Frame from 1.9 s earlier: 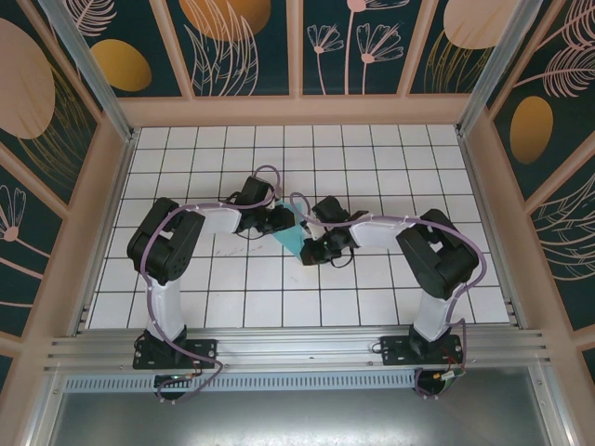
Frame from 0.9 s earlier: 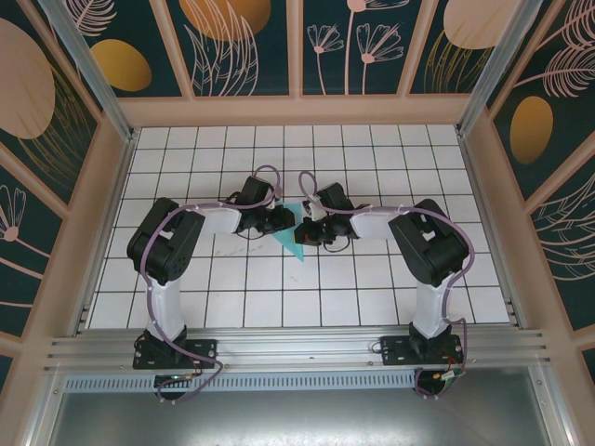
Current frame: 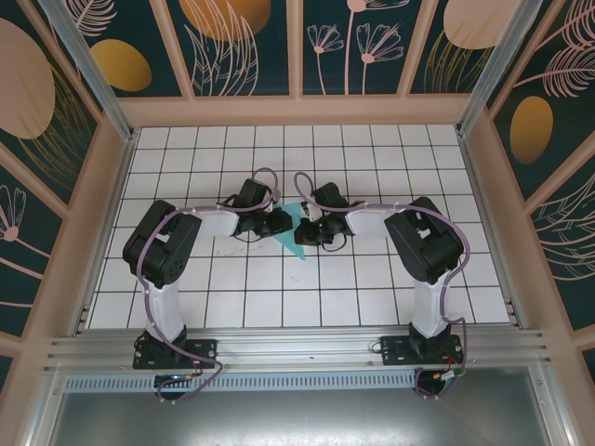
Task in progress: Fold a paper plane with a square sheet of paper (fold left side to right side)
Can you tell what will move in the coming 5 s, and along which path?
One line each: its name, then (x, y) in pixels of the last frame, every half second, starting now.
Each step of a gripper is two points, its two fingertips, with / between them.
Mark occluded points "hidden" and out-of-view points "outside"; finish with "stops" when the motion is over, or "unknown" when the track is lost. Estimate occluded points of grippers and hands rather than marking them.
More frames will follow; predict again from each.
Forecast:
robot's left gripper: (287, 227)/(292, 226) (289, 223)/(293, 222) (291, 212)/(295, 210) (285, 188)/(289, 186) (276, 193)/(280, 191) (294, 209)/(298, 207) (294, 203)/(298, 202) (295, 201)/(299, 199) (282, 190)/(288, 188) (266, 181)/(277, 177) (285, 213)/(294, 209)
robot's right gripper: (297, 242)/(297, 242) (297, 242)/(297, 242) (298, 241)/(298, 241) (299, 242)/(299, 242) (300, 241)/(300, 241) (300, 242)/(301, 242) (301, 242)/(301, 242) (303, 240)/(303, 240) (304, 240)/(304, 240) (307, 224)/(316, 224) (321, 217)/(335, 218)

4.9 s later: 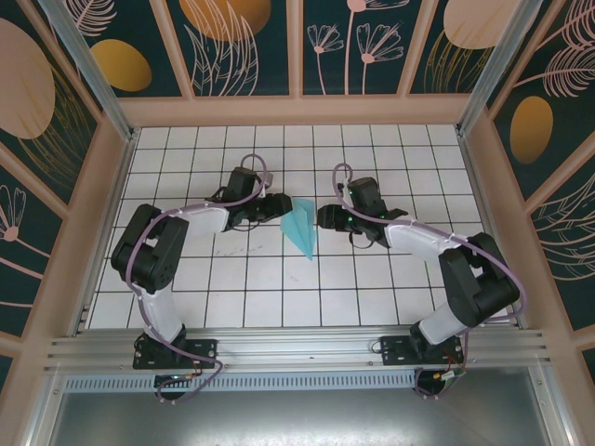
folded light blue paper: (300, 224) (300, 224) (299, 224) (298, 178) (301, 155) (303, 157) (304, 159) (308, 170) (316, 192) (325, 214) (326, 218)
robot's left gripper: (282, 210)/(291, 206) (292, 212)/(300, 208) (302, 207)/(303, 206) (295, 155)/(296, 154) (299, 135)/(300, 135) (300, 140)/(301, 140) (298, 143)/(302, 142) (239, 142)/(259, 141) (217, 165)/(238, 163) (219, 167)/(240, 164) (241, 189)/(260, 183)
robot's right gripper: (320, 216)/(333, 218) (331, 213)/(344, 215) (334, 211)/(350, 216) (322, 194)/(334, 198) (315, 182)/(318, 182) (312, 172)/(312, 171) (310, 172)/(311, 172) (313, 170)/(314, 170) (327, 206)/(327, 206) (320, 228)/(324, 224) (309, 228)/(325, 221)

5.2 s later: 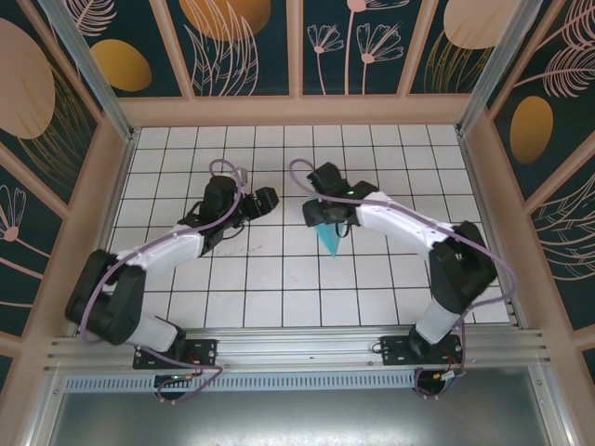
folded light blue paper: (326, 218) (327, 218) (326, 223) (315, 234) (314, 236) stops
robot's left gripper: (259, 202)/(276, 195) (299, 206)/(312, 199) (311, 203)/(311, 203) (297, 217)/(298, 217) (299, 216)/(300, 216) (300, 217)/(300, 217) (286, 211)/(299, 212) (292, 220)/(309, 228) (310, 240)/(328, 251) (304, 248)/(318, 256) (306, 251)/(312, 254)
robot's right gripper: (312, 215)/(334, 209) (346, 200)/(369, 204) (342, 195)/(366, 200) (327, 204)/(342, 206) (319, 214)/(330, 217) (318, 217)/(324, 218) (324, 218)/(324, 218) (317, 215)/(317, 215) (314, 220)/(314, 220) stops

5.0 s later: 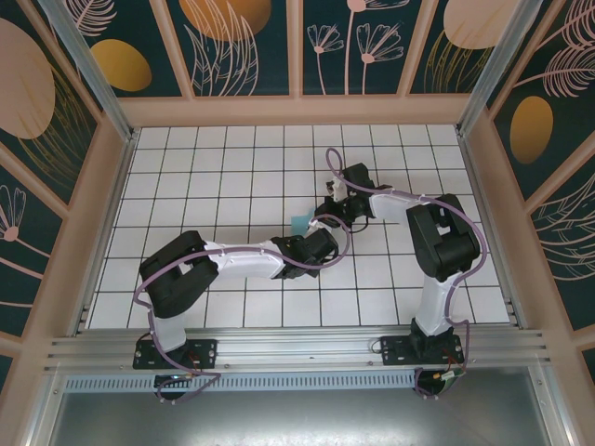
robot's left gripper: (306, 251)/(312, 254) (309, 254)/(312, 256) (312, 247)/(315, 248) (312, 243)/(314, 243) (312, 236)/(313, 235) (311, 235)/(312, 235) (311, 237)/(311, 237) stops
robot's right gripper: (314, 221)/(314, 221) (316, 214)/(324, 217) (349, 200)/(367, 208) (337, 218)/(353, 223) (323, 226)/(336, 230) (319, 222)/(330, 227) (317, 224)/(326, 228) (312, 223)/(320, 227) (312, 222)/(320, 227) (313, 210)/(326, 216) (310, 207)/(324, 215)

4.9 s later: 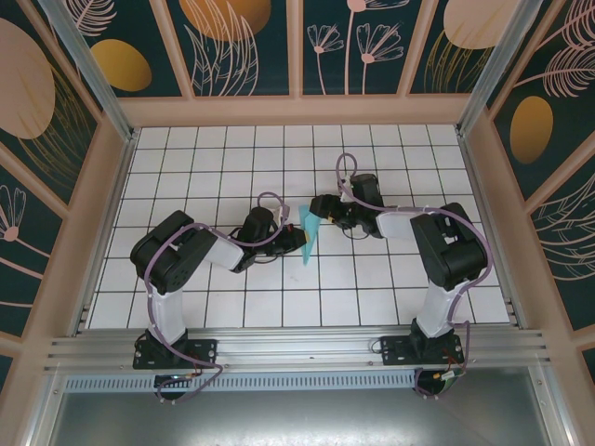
robot's left gripper: (307, 238)/(308, 238) (313, 233)/(313, 233) (313, 234)/(314, 234) (317, 235)/(318, 234) (320, 237)/(320, 236) (320, 238)/(320, 237) (316, 238)/(317, 238) (316, 238)/(317, 238) (316, 238)/(316, 238) (316, 238)/(316, 238) (311, 232)/(316, 229)
robot's right gripper: (310, 207)/(324, 215) (319, 209)/(333, 217) (315, 211)/(329, 219) (313, 210)/(328, 219) (313, 210)/(328, 219) (313, 211)/(328, 219) (313, 211)/(328, 219) (316, 212)/(329, 219) (320, 215)/(329, 219) (321, 220)/(329, 224) (321, 220)/(329, 224)

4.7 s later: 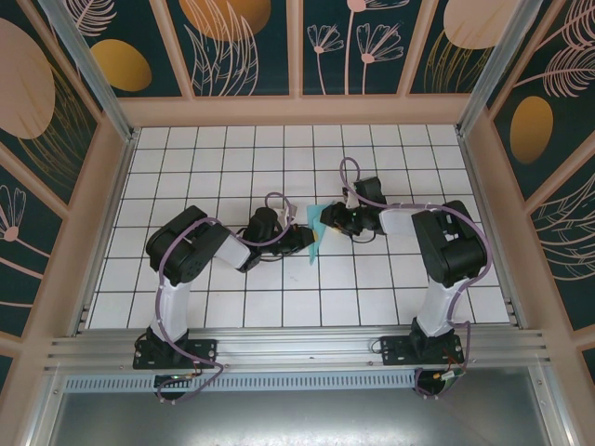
robot's left gripper: (315, 239)/(317, 237) (308, 230)/(314, 226) (310, 226)/(317, 222) (312, 229)/(316, 226) (315, 225)/(315, 225) (312, 225)/(313, 225) (311, 227)/(311, 226) (310, 227)/(311, 227) (310, 227)/(311, 227) (310, 227)/(311, 227) (308, 217)/(311, 215)
robot's right gripper: (321, 220)/(329, 224) (321, 220)/(329, 224) (321, 220)/(329, 224) (321, 220)/(329, 224) (321, 217)/(331, 222) (320, 213)/(331, 219) (323, 215)/(331, 219) (316, 204)/(320, 206) (318, 212)/(322, 213) (321, 216)/(325, 217) (324, 218)/(325, 218)

